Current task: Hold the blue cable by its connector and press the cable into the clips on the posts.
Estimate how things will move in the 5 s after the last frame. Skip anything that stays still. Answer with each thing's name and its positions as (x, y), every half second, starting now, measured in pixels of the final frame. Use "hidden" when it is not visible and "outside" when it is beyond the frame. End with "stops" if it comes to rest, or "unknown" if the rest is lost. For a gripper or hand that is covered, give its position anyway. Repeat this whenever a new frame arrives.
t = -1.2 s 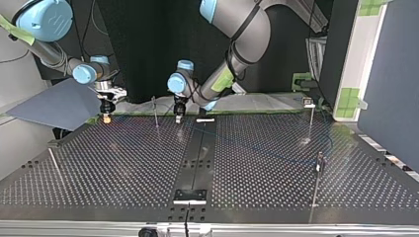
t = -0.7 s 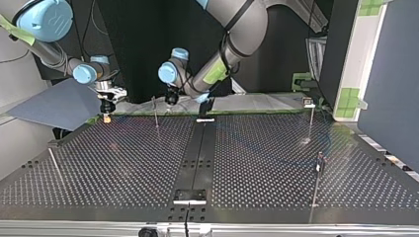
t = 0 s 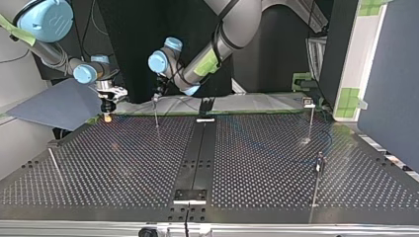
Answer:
robot's left gripper: (159, 97) (155, 95) (155, 95) (155, 93) (156, 93) (158, 91) (154, 95) (157, 102) (158, 99) (164, 95) (171, 88)

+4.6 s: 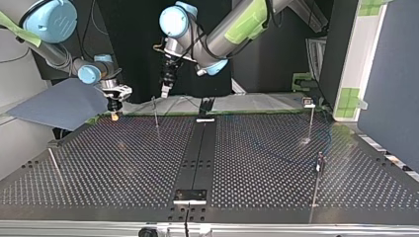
robot's left gripper: (165, 93) (173, 87) (181, 78) (188, 66) (206, 62) (223, 53) (229, 42) stops
robot's right gripper: (118, 116) (120, 116) (121, 116) (121, 116) (116, 116) (118, 115) (111, 124) stops

